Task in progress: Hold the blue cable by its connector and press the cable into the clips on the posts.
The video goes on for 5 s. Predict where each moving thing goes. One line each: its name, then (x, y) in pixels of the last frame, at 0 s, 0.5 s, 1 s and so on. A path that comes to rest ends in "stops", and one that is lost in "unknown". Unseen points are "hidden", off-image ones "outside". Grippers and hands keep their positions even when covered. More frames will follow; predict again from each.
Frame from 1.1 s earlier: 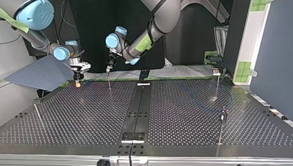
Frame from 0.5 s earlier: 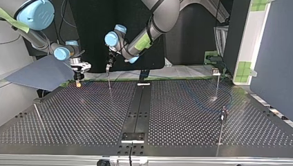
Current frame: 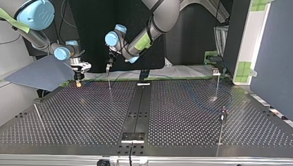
robot's left gripper: (110, 67) (110, 68) (106, 65) (100, 63) (104, 74) (113, 81) (115, 78) (119, 75) (121, 73) (127, 67) (137, 58)
robot's right gripper: (81, 84) (81, 84) (82, 84) (82, 84) (83, 83) (84, 84) (85, 84) (86, 84) stops

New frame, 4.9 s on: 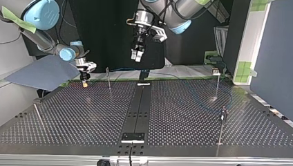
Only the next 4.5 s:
blue cable: (179, 78) (179, 78) (178, 79) (177, 80) (176, 81) (175, 84) (173, 86) stops
robot's left gripper: (136, 60) (145, 51) (152, 44) (154, 37) (163, 28) (169, 22) stops
robot's right gripper: (88, 84) (88, 84) (87, 83) (87, 83) (82, 83) (80, 88) (77, 94) stops

